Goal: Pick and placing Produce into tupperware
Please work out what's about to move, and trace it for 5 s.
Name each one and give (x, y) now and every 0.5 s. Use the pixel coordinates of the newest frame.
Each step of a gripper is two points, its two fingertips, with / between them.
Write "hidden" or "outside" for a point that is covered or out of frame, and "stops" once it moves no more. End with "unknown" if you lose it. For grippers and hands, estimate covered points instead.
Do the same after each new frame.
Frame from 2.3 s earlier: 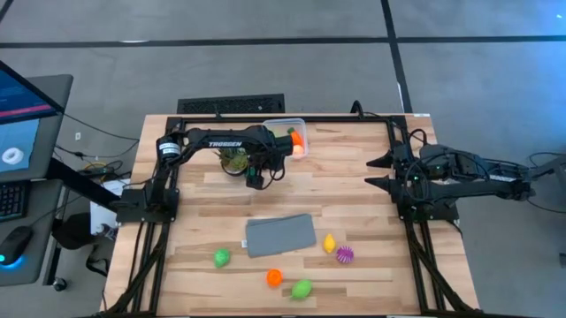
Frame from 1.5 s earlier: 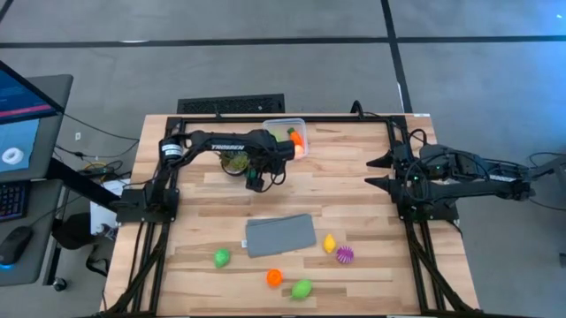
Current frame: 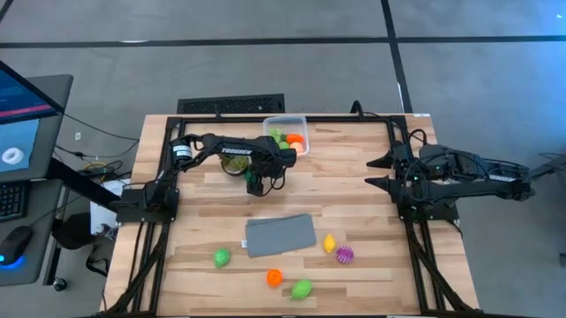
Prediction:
dark green toy pepper: (250, 177) (251, 180) (252, 183) (252, 190) (253, 200) (253, 201) (253, 201) (253, 201) (253, 200) (254, 199) hidden
robot's left gripper: (253, 168)/(251, 186) (250, 168)/(247, 186) (250, 173)/(248, 191) (252, 181)/(250, 199) (253, 192)/(250, 210) (257, 193)/(255, 209) (253, 191)/(250, 207) (252, 193)/(250, 209) (252, 194)/(251, 207) (254, 190)/(253, 203) (273, 175)/(274, 189)

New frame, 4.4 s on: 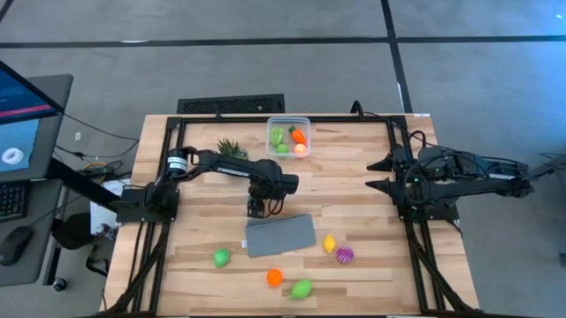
dark green toy pepper: (254, 199) hidden (285, 163) (289, 143) (289, 132) (288, 133) (288, 136) (287, 138) stops
robot's left gripper: (254, 191)/(252, 204) (267, 180)/(268, 194) (282, 157)/(286, 171) (289, 135)/(295, 148) (286, 122)/(293, 133) (285, 130)/(292, 140) stops

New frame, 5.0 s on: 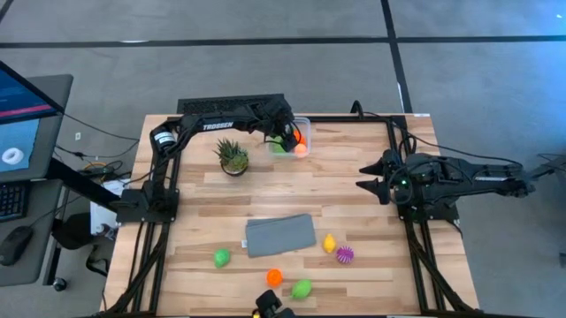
robot's left gripper: (284, 128)/(294, 140) (289, 136)/(297, 148) (266, 171)/(272, 184) (264, 174)/(267, 192) (241, 177)/(251, 197) (213, 207)/(226, 220) (209, 211)/(224, 222) (211, 221)/(222, 236) (202, 238)/(219, 247) (206, 250)/(224, 257) (215, 255)/(232, 262)

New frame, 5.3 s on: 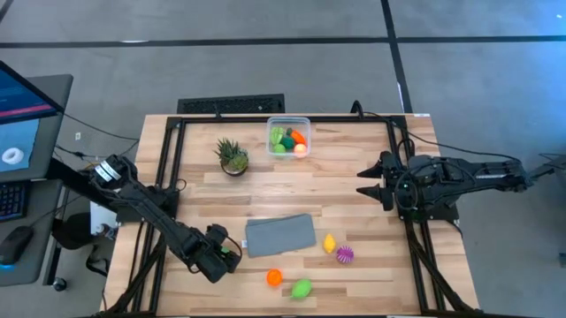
bright green toy vegetable: (222, 255) (222, 255) (222, 255) hidden hidden hidden hidden hidden hidden (234, 230) (247, 208)
robot's left gripper: (216, 251)/(232, 260) (216, 250)/(231, 261) (215, 247)/(229, 260) (215, 246)/(228, 261) (216, 247)/(229, 261) (216, 250)/(228, 265) (215, 251)/(225, 264) (215, 252)/(222, 261) (220, 250)/(228, 259) (233, 227)/(242, 235) (246, 205)/(255, 214)

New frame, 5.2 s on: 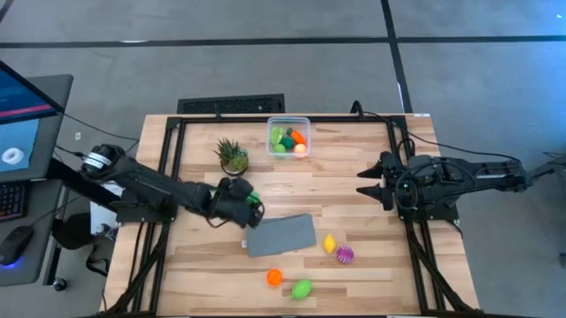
bright green toy vegetable: (252, 199) (263, 166) (264, 147) (274, 138) (283, 131) (283, 131) (281, 135) stops
robot's left gripper: (253, 194)/(261, 202) (265, 163)/(274, 171) (265, 143)/(274, 150) (272, 135)/(279, 141) (287, 127)/(294, 134) (286, 127)/(293, 134) (284, 130)/(291, 137) (284, 132)/(294, 142) (286, 116)/(296, 126) (278, 136)/(285, 153) (261, 176)/(269, 195)
robot's right gripper: (356, 190)/(357, 175) (356, 190)/(357, 175) (356, 188)/(358, 174) (355, 181)/(358, 168) (351, 183)/(355, 170) (351, 183)/(355, 171) (351, 184)/(355, 171) (351, 184)/(355, 171) (351, 185)/(355, 173) (355, 203)/(355, 189) (359, 219)/(357, 206)

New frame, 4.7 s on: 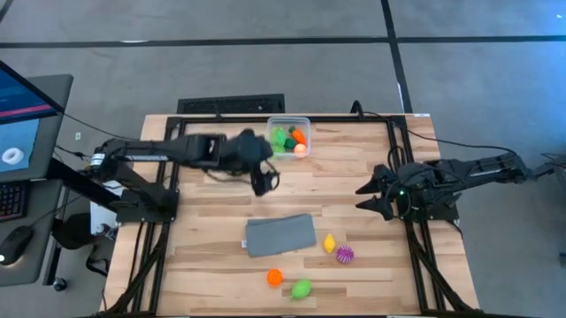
robot's left gripper: (273, 154)/(280, 172) (255, 187)/(262, 206) (240, 190)/(247, 209) (226, 178)/(235, 197) (224, 176)/(234, 194) (224, 176)/(234, 194) (222, 174)/(232, 192) stops
robot's right gripper: (356, 206)/(356, 193) (354, 228)/(354, 218) (353, 249)/(355, 237) (348, 259)/(351, 243) (349, 264)/(354, 246) (345, 262)/(349, 243) (345, 265)/(346, 245) (342, 265)/(343, 245) (343, 264)/(343, 244) (343, 260)/(344, 243) (340, 257)/(343, 241)

